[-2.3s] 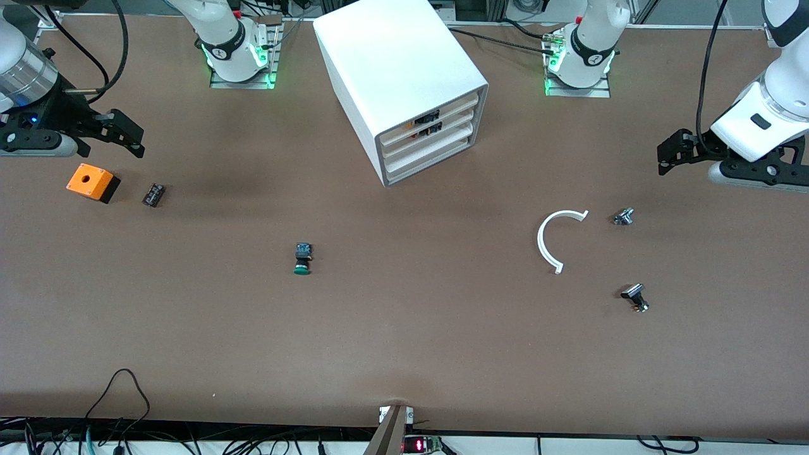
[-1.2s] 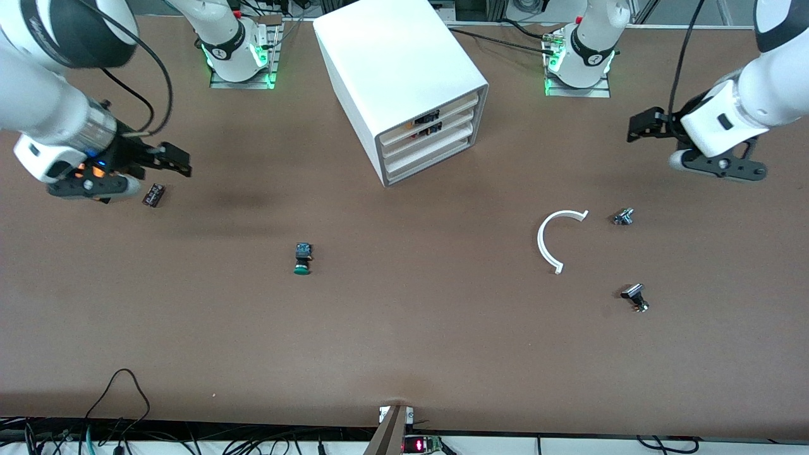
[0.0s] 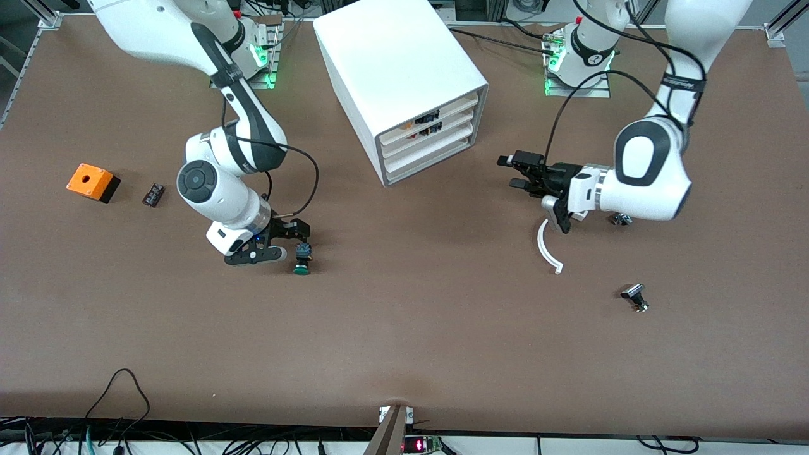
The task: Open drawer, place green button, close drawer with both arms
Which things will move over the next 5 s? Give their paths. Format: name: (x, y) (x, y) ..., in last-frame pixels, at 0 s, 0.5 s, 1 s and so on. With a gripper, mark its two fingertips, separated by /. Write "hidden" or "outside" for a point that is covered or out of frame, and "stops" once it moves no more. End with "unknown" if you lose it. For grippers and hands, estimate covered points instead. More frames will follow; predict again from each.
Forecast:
green push button: (303, 258) (303, 258) (303, 259) (302, 262) (290, 256) (287, 245) (316, 230) (374, 215) (417, 206) (445, 195) (451, 198)
white drawer: (413, 129) (413, 129) (413, 129) (413, 129) (413, 129) (420, 137) (437, 158) (444, 169) stops
robot's left gripper: (498, 161)/(509, 182) (470, 152)/(473, 169) (455, 146)/(457, 160) (446, 140)/(448, 151) (440, 139)/(441, 142) (448, 151)/(448, 153) (468, 178)/(468, 180) (477, 190)/(477, 193) (498, 200)/(502, 210) (533, 192)/(546, 200) (568, 186)/(592, 190)
robot's right gripper: (270, 243)/(303, 239) (285, 252)/(316, 248) (293, 255)/(311, 253) (296, 258)/(310, 259) (288, 251)/(303, 254) (281, 231)/(296, 237) (316, 217)/(330, 227) (378, 203)/(389, 216) (433, 196)/(442, 209) (452, 186)/(460, 199) (454, 191)/(460, 204)

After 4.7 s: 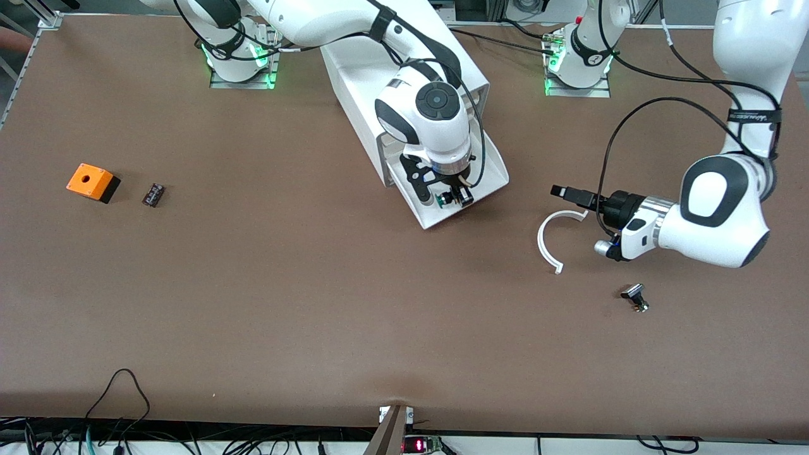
green push button: (450, 197) (451, 198) (451, 198) (451, 198) (451, 198) (451, 198) (449, 196) (446, 192) (443, 187) (425, 162) (420, 151)
white drawer: (445, 171) (445, 171) (445, 171) (445, 171) (445, 171) (445, 171) (443, 168) (441, 165) (438, 161) (420, 138) (414, 131)
robot's left gripper: (551, 190)/(569, 197) (577, 186)/(606, 186) (600, 187)/(641, 185) (605, 197)/(647, 194) (556, 229)/(593, 222) (492, 237)/(522, 226) (458, 227)/(486, 215) (452, 220)/(480, 208) (448, 205)/(477, 193) (425, 181)/(454, 170) (417, 171)/(445, 160)
robot's right gripper: (455, 188)/(461, 201) (453, 191)/(460, 204) (440, 195)/(453, 226) (383, 221)/(397, 257) (301, 223)/(327, 253) (223, 210)/(259, 227) (156, 184)/(199, 190) (117, 154)/(162, 155) (102, 143)/(149, 144) stops

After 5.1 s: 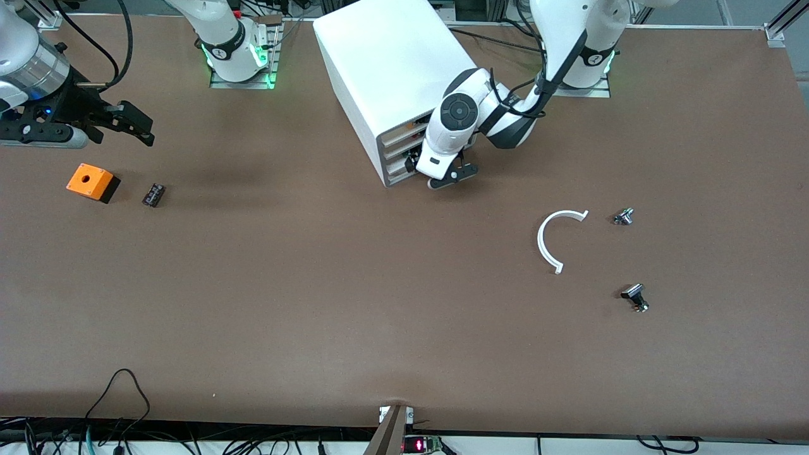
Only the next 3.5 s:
robot's left gripper: (415, 169)/(444, 158) (414, 165)/(443, 154) (437, 177)/(469, 165) (512, 198)/(554, 193) (606, 201)/(657, 207) (679, 179)/(730, 182) (680, 173)/(731, 175) (681, 165)/(732, 167)

